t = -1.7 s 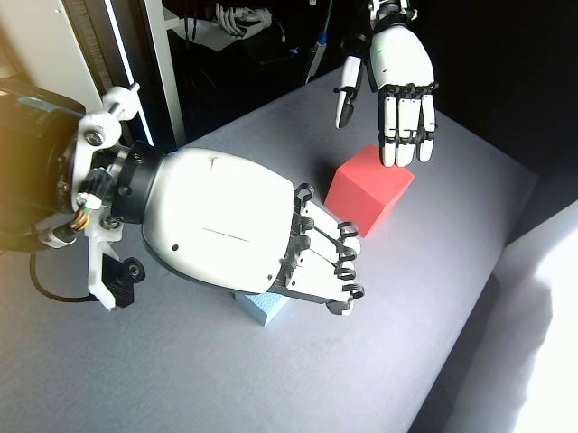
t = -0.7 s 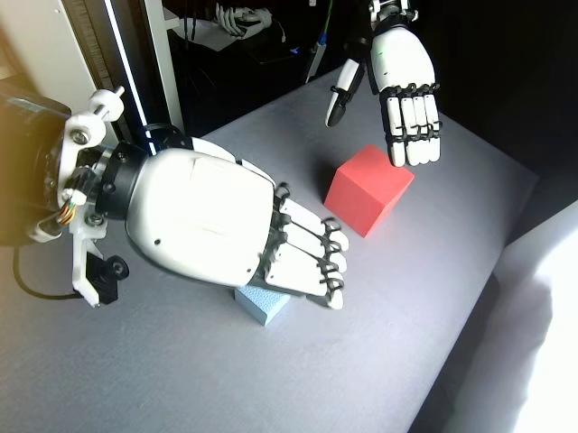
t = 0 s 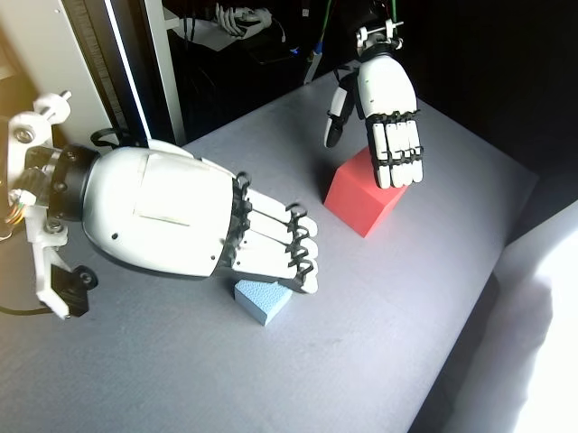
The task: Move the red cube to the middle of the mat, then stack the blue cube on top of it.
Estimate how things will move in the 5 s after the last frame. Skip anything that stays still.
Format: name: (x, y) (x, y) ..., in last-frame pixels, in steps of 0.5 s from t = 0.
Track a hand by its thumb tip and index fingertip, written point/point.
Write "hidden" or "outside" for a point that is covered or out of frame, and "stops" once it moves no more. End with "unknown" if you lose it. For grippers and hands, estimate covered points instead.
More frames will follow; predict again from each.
red cube: (369, 189) (370, 191) (371, 192) (371, 193) (372, 193) (372, 194) (372, 194) (370, 194) (370, 192) (367, 193) (350, 197)
left robot hand: (244, 200)/(314, 229) (241, 203)/(314, 234) (239, 205)/(314, 239) (237, 207)/(313, 244) (237, 210)/(311, 248) (238, 212)/(308, 251) (238, 215)/(305, 256) stops
right robot hand: (328, 146)/(385, 187) (333, 156)/(392, 198) (339, 165)/(399, 210) (344, 175)/(406, 221) (345, 176)/(406, 222) (346, 177)/(406, 223) (347, 178)/(405, 224) (345, 177)/(400, 225) (344, 175)/(400, 226) (341, 174)/(401, 227) (325, 177)/(385, 230)

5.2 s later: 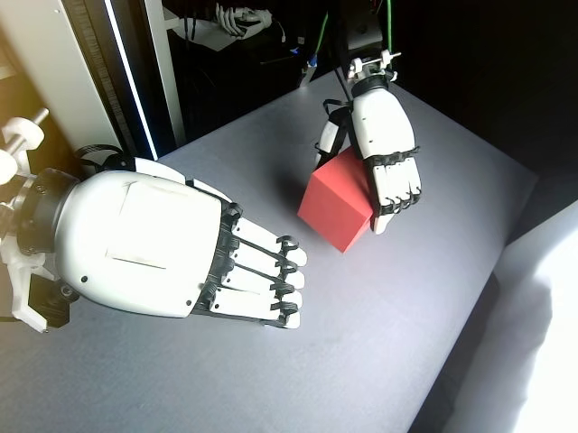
red cube: (344, 198) (325, 207) (326, 213) (325, 218) stops
left robot hand: (238, 217)/(304, 258) (249, 216)/(312, 262) (260, 221)/(319, 263) (262, 235)/(314, 273) (263, 244)/(313, 282) (263, 252)/(312, 290) (260, 257)/(310, 296) (256, 262)/(307, 301) (252, 263)/(309, 303) (248, 259)/(314, 300) (243, 265)/(316, 306)
right robot hand: (319, 179)/(378, 233) (301, 184)/(356, 240) (300, 190)/(355, 245) (299, 195)/(356, 252) (297, 197)/(360, 253) (293, 198)/(364, 254) (283, 195)/(367, 251) (274, 191)/(369, 248) (298, 177)/(404, 235) (331, 156)/(433, 212) (351, 139)/(440, 191)

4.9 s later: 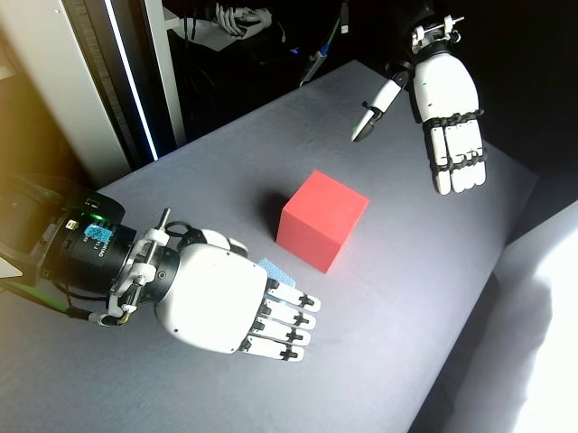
light blue cube: (266, 291) (266, 291) (266, 291) (264, 285) (263, 280) (262, 276) (262, 275) (270, 280) (296, 277) (333, 269) (356, 263)
left robot hand: (244, 264)/(317, 305) (240, 269)/(312, 308) (236, 273)/(306, 311) (240, 269)/(302, 299) (241, 267)/(298, 295) (239, 267)/(294, 295) (239, 267)/(290, 295) (246, 271)/(298, 302) (269, 267)/(326, 298) (304, 258)/(369, 288) (327, 238)/(397, 262)
right robot hand: (353, 141)/(444, 193) (345, 134)/(424, 185) (337, 128)/(405, 178) (332, 127)/(397, 178) (329, 126)/(393, 177) (327, 126)/(391, 177) stops

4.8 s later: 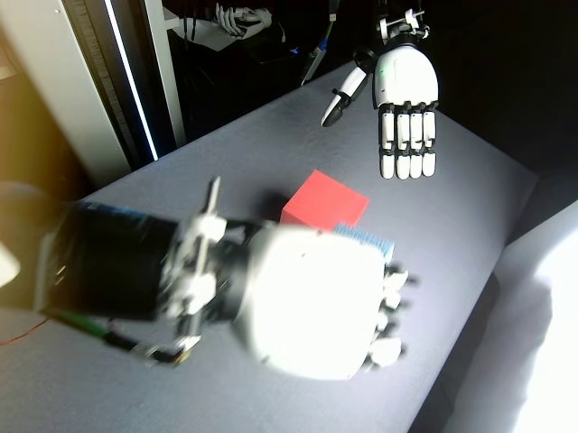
left robot hand: (325, 253)/(395, 281) (330, 216)/(400, 233) (335, 179)/(405, 185) (314, 178)/(378, 183) (310, 180)/(374, 184) (312, 180)/(375, 184) (310, 179)/(372, 183) (309, 178)/(370, 182) (309, 178)/(370, 182) (306, 176)/(375, 181) (298, 167)/(395, 177)

